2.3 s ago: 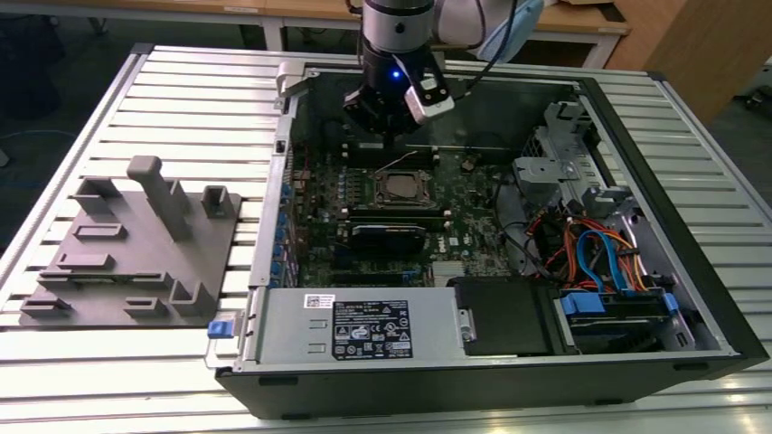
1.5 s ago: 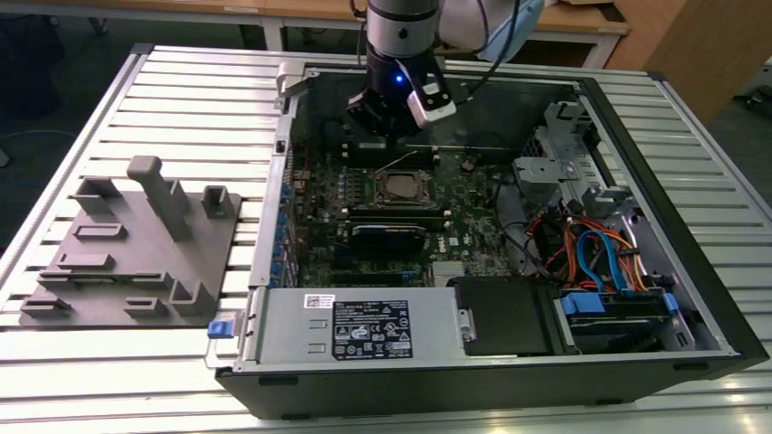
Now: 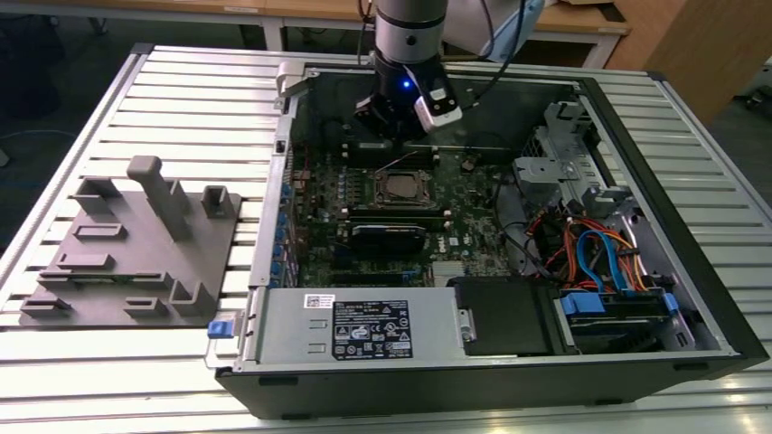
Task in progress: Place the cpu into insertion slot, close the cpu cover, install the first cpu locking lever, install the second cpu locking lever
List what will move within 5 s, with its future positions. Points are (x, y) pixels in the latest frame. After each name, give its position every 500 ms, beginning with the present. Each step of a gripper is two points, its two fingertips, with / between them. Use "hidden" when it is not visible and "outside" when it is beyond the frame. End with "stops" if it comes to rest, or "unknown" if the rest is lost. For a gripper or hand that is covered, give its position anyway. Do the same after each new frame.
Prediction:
gripper: (395, 161)/(395, 161) (397, 161)/(397, 161) (399, 160)/(399, 160) (401, 161)/(401, 161) (404, 162)/(403, 162) (405, 163)/(405, 163) (407, 165)/(407, 165) stops

